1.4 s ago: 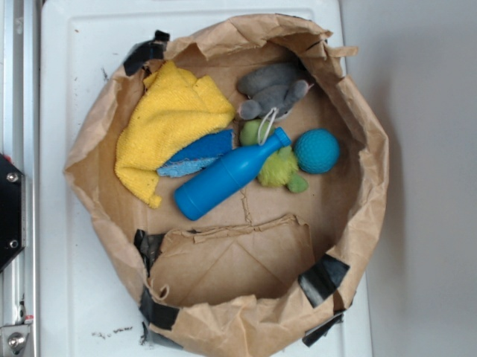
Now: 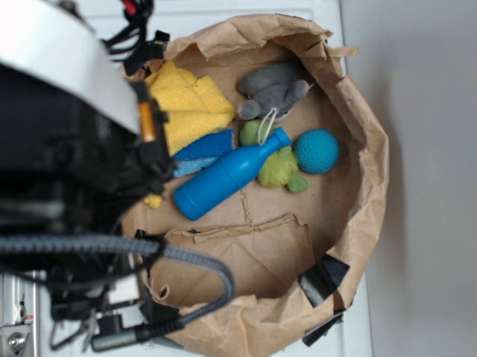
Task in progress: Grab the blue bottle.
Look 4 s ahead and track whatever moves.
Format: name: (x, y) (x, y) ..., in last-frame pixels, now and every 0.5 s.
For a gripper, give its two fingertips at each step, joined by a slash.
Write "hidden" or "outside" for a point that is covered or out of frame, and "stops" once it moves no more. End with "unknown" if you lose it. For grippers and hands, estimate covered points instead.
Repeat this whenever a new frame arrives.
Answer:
blue plastic bottle: (227, 176) (227, 176) (227, 176) (227, 177) (228, 177) (226, 174) (222, 185) (217, 201) (210, 216)
black robot gripper: (97, 164)/(103, 234) (163, 172)/(167, 230) (190, 152)/(201, 198) (195, 138)/(214, 179) (225, 155)/(243, 193) (221, 155)/(238, 186) (220, 164)/(235, 199) (219, 176)/(232, 217) (218, 189)/(227, 237)

